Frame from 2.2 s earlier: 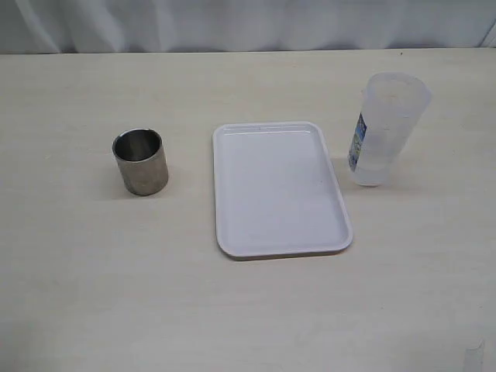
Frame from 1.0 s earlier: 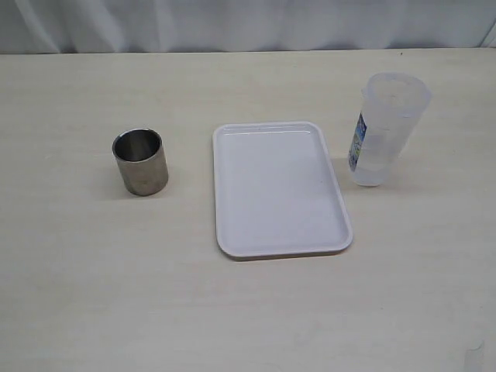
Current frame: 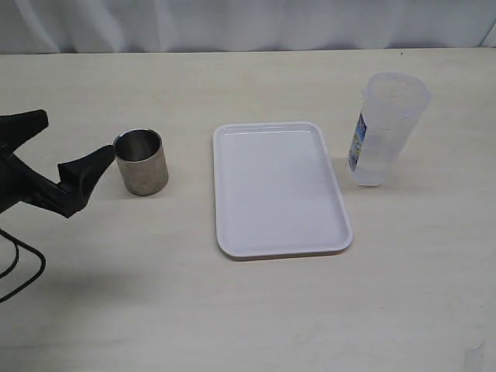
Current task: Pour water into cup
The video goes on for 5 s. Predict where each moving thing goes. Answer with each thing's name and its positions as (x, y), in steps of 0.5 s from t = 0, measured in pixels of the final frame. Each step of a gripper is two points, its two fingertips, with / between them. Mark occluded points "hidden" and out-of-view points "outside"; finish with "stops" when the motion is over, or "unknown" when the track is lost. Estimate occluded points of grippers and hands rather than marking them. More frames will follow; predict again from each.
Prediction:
robot's left gripper: (49, 121)/(109, 151) (101, 145)/(145, 176) (114, 144)/(154, 173) (131, 142)/(166, 171) (147, 136)/(180, 168) (148, 136)/(180, 168) (152, 141)/(175, 163) stops
robot's right gripper: outside outside outside outside outside outside (438, 126)/outside (385, 145)/(447, 127) (366, 141)/(422, 124) (354, 134)/(407, 117) (352, 128)/(404, 112)

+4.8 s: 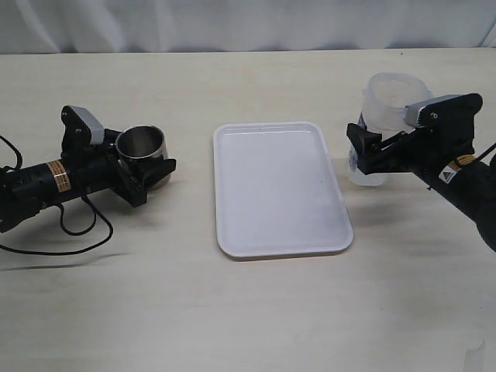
stainless steel cup: (144, 158) (144, 158) (145, 160) (148, 164) (164, 169) (165, 169) (166, 171) stops
tall clear plastic container: (385, 129) (385, 129) (385, 129) (384, 129) (370, 129) (353, 95) (305, 87) (258, 79) (241, 81) (233, 91) (219, 98)
robot's left gripper: (153, 141)/(175, 163) (153, 141)/(175, 163) (155, 143)/(176, 166) (159, 147)/(179, 171) (175, 151)/(194, 179) (176, 151)/(194, 179) (176, 152)/(195, 180) (178, 156)/(196, 183) stops
robot's right gripper: (352, 130)/(404, 113) (348, 129)/(399, 113) (350, 127)/(397, 113) (351, 128)/(391, 114) (336, 125)/(374, 109) (317, 95)/(352, 78) (257, 80)/(291, 57) (219, 79)/(254, 53) (211, 96)/(243, 68) (197, 105)/(227, 72) (187, 119)/(215, 85)

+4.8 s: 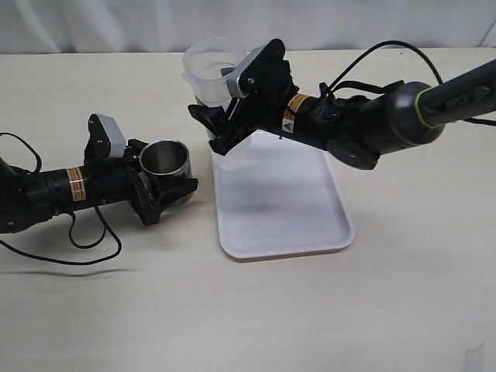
stainless steel cup: (167, 173) (167, 173) (167, 173) (172, 174) (174, 174) (174, 174) (174, 174) (177, 173) (180, 173) stops
tall clear plastic container: (223, 97) (213, 99) (207, 100) (205, 100) (205, 100) (206, 101) (206, 102) (206, 99) stops
robot's left gripper: (179, 156)/(196, 184) (179, 156)/(196, 183) (179, 156)/(196, 183) (181, 155)/(198, 183) (186, 157)/(203, 186) (186, 156)/(202, 185) (186, 156)/(202, 185) (186, 156)/(202, 185) (191, 156)/(208, 185) stops
robot's right gripper: (194, 110)/(224, 77) (183, 116)/(209, 79) (187, 123)/(208, 81) (190, 125)/(207, 80) (194, 126)/(204, 78) (197, 127)/(202, 78) (200, 127)/(200, 78) (199, 120)/(195, 71) (199, 118)/(194, 70) (202, 118)/(193, 72) (203, 117)/(192, 72)

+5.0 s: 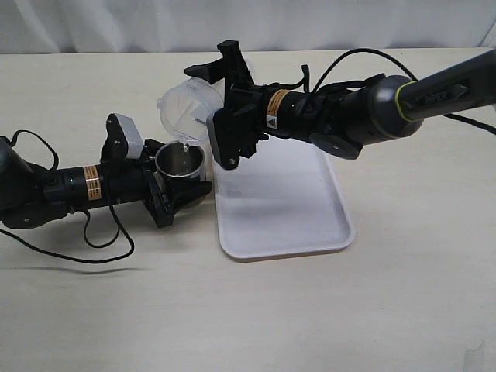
tall clear plastic container: (207, 95) (207, 95) (208, 95) (207, 93) (206, 91) (204, 87) (203, 84) (203, 82) (203, 81) (204, 81) (285, 42)
robot's right gripper: (203, 117)/(192, 72) (204, 117)/(191, 73) (207, 112)/(193, 69) (207, 111)/(192, 68) (206, 107)/(189, 67) (202, 102)/(185, 61) (203, 100)/(183, 62) (203, 99)/(183, 63) (203, 99)/(183, 63) (194, 100)/(201, 49) (251, 38)/(291, 16)

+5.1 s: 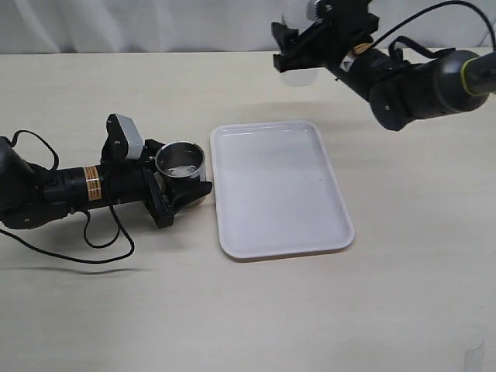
tall clear plastic container: (305, 33) (385, 37) (380, 61) (377, 71) (376, 71) (376, 71) (377, 72) (379, 75) (381, 77) stops
robot's right gripper: (277, 30)/(317, 14) (358, 31)/(399, 25) (354, 65)/(392, 58) (353, 64)/(391, 56) (346, 64)/(398, 54) (348, 68)/(400, 58) (349, 54)/(402, 41) (348, 54)/(402, 41) (353, 67)/(409, 53) (366, 82)/(425, 69) (381, 73)/(447, 58)

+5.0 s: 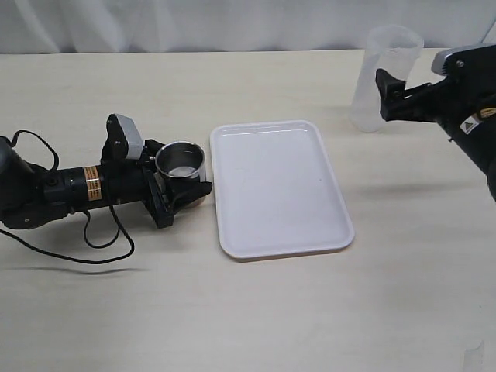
robot's right gripper: (381, 73)/(447, 58) (428, 26)/outside outside outside outside outside outside outside outside outside outside

